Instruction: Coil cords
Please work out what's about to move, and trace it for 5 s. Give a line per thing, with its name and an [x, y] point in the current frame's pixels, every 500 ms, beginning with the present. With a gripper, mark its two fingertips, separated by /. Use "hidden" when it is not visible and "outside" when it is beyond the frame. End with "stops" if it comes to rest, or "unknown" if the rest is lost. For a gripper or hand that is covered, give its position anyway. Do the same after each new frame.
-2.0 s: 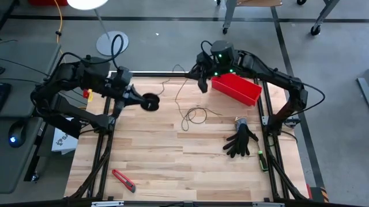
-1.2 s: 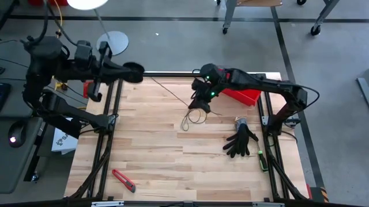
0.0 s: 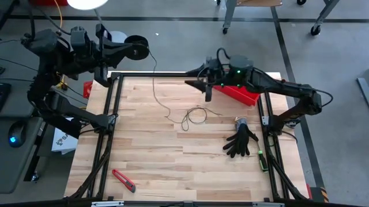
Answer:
black spool: [137, 48] [154, 64] [153, 62] [153, 59] [152, 58] [156, 59] [155, 58] [154, 57] [153, 57] [155, 58] [168, 58]
robot's left gripper: [134, 46]/[134, 46] [150, 61]/[150, 61] [146, 57]/[146, 57] [148, 54]/[148, 54] [147, 53]/[147, 53] [151, 54]/[151, 54] [151, 54]/[151, 54] [148, 53]/[148, 53] [149, 53]/[149, 53] [151, 53]/[151, 53] [164, 51]/[164, 51]
robot's right gripper: [184, 82]/[185, 75] [189, 81]/[189, 74] [178, 79]/[178, 72] [172, 84]/[172, 77] [171, 80]/[172, 76] [171, 79]/[172, 77] [171, 80]/[172, 76] [171, 78]/[172, 76] [171, 79]/[172, 74] [171, 77]/[171, 77] [167, 86]/[167, 86]

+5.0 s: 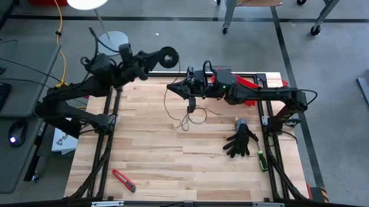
black spool: [168, 58] [176, 58] [171, 60] [168, 67] [165, 74] [160, 80] [150, 79] [147, 75] [151, 73] [160, 73] [161, 74]
robot's left gripper: [164, 51]/[164, 51] [172, 49]/[172, 49] [166, 51]/[166, 51] [161, 59]/[161, 59] [161, 65]/[161, 65] [156, 71]/[156, 71] [146, 76]/[146, 76] [146, 74]/[146, 74] [159, 75]/[159, 75] [165, 75]/[165, 75] [164, 74]/[164, 74]
robot's right gripper: [167, 86]/[167, 86] [165, 81]/[165, 81] [152, 81]/[152, 81] [153, 81]/[153, 81] [153, 74]/[153, 74] [157, 59]/[157, 59] [163, 56]/[163, 56] [171, 63]/[171, 63] [168, 83]/[168, 74] [168, 82]/[168, 76] [167, 79]/[168, 79]

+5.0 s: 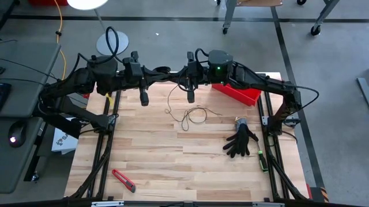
black spool: [161, 74] [167, 65] [165, 65] [164, 70] [165, 70] [161, 67] [155, 63] [149, 58] [145, 52] [143, 48] [146, 43]
robot's left gripper: [164, 74]/[164, 74] [150, 73]/[152, 78] [154, 70]/[156, 77] [156, 72]/[158, 79] [161, 74]/[162, 81] [160, 75]/[160, 77] [157, 73]/[157, 73] [144, 64]/[144, 64] [140, 56]/[140, 56] [140, 55]/[140, 55] [138, 49]/[138, 49]
robot's right gripper: [167, 79]/[168, 79] [171, 71]/[171, 71] [170, 70]/[170, 70] [170, 75]/[170, 75] [171, 75]/[171, 75] [171, 75]/[171, 75] [171, 72]/[171, 70] [175, 73]/[176, 65] [165, 69]/[168, 61] [165, 68]/[167, 64] [163, 70]/[163, 70]

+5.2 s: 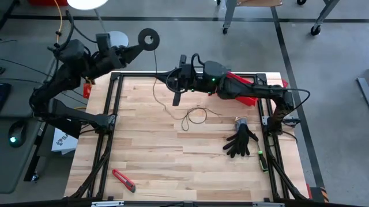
black spool: [149, 40] [164, 53] [161, 66] [151, 74] [140, 63] [139, 46] [143, 40] [149, 39] [154, 39] stops
thin cord: [179, 102] [179, 103] [180, 104] [181, 105] [181, 103] [182, 98] stops
robot's left gripper: [145, 45]/[145, 45] [158, 57]/[158, 57] [159, 73]/[159, 73] [143, 80]/[143, 80] [138, 69]/[138, 69] [133, 49]/[133, 49] [147, 49]/[147, 49] [148, 47]/[148, 47] stops
robot's right gripper: [156, 75]/[156, 75] [151, 70]/[151, 70] [154, 58]/[154, 58] [157, 56]/[157, 56] [161, 58]/[161, 58] [162, 73]/[163, 68] [162, 66]/[166, 58] [163, 63]/[166, 58] [163, 63]/[166, 59] [163, 60]/[165, 58] [162, 64]/[162, 64]

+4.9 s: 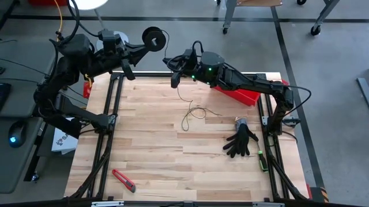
black spool: [154, 39] [155, 39] [162, 43] [170, 47] [173, 47] [171, 39] [167, 36] [163, 39] [159, 41] [150, 37] [148, 37]
thin cord: [184, 96] [182, 98] [182, 100] [182, 102] [182, 103] [182, 103] [182, 102] stops
robot's left gripper: [150, 46]/[150, 46] [152, 45]/[152, 45] [161, 42]/[161, 42] [167, 50]/[167, 50] [166, 47]/[166, 47] [163, 37]/[163, 37] [163, 37]/[163, 37] [153, 38]/[153, 38] [152, 44]/[152, 44] [142, 40]/[142, 40] [140, 41]/[140, 41]
robot's right gripper: [164, 61]/[164, 61] [157, 72]/[157, 72] [152, 78]/[152, 78] [151, 82]/[151, 82] [151, 83]/[151, 83] [150, 88]/[150, 88] [151, 85]/[152, 80] [153, 73]/[155, 69] [154, 67]/[156, 64] [155, 67]/[156, 63] [157, 63]/[158, 59]

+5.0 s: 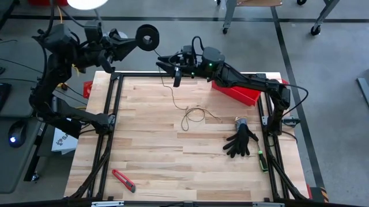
black spool: [148, 37] [146, 35] [145, 33] [145, 32] [145, 30] [154, 33] [167, 42] [168, 51] [165, 64] [155, 81] [146, 87]
robot's left gripper: [140, 41]/[140, 41] [139, 38]/[139, 38] [138, 36]/[138, 36] [140, 35]/[140, 35] [139, 35]/[139, 35] [146, 28]/[146, 28] [160, 43]/[160, 43] [162, 51]/[162, 51] [156, 60]/[156, 60] [147, 80]/[147, 80] [140, 87]/[140, 87]
robot's right gripper: [157, 63]/[158, 59] [157, 64]/[158, 60] [157, 62]/[158, 60] [158, 61]/[158, 59] [158, 61]/[158, 60] [154, 70]/[154, 70] [152, 69]/[152, 69] [144, 64]/[144, 64] [145, 63]/[145, 63] stops

